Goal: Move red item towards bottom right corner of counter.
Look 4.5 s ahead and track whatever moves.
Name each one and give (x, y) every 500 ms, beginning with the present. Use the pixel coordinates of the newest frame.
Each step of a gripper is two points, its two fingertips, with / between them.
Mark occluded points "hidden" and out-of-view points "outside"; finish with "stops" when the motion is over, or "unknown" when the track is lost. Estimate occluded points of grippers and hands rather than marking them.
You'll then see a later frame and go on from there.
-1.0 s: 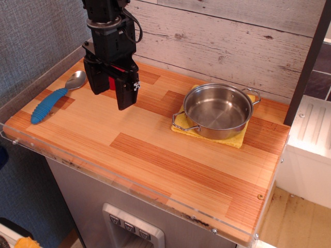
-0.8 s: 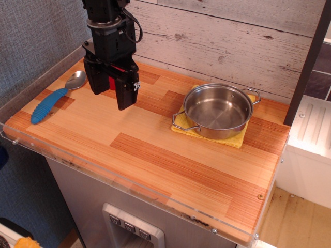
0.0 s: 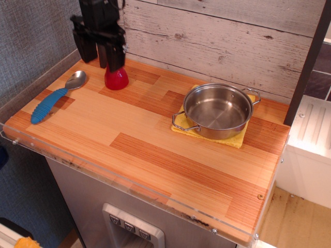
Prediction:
red cone-shaped toy: (116, 76) (116, 76) (117, 77) (124, 75) (132, 70) (177, 136) (209, 170) (217, 174) (221, 177) (221, 177)
black robot gripper: (90, 60)/(116, 70) (96, 61)/(120, 68) (108, 70)/(132, 77) (114, 67)/(133, 73) (121, 62)/(141, 68) (165, 124)/(186, 136) (201, 153)/(221, 175) (197, 145)/(219, 167) (178, 126)/(208, 149) (118, 105)/(150, 123)

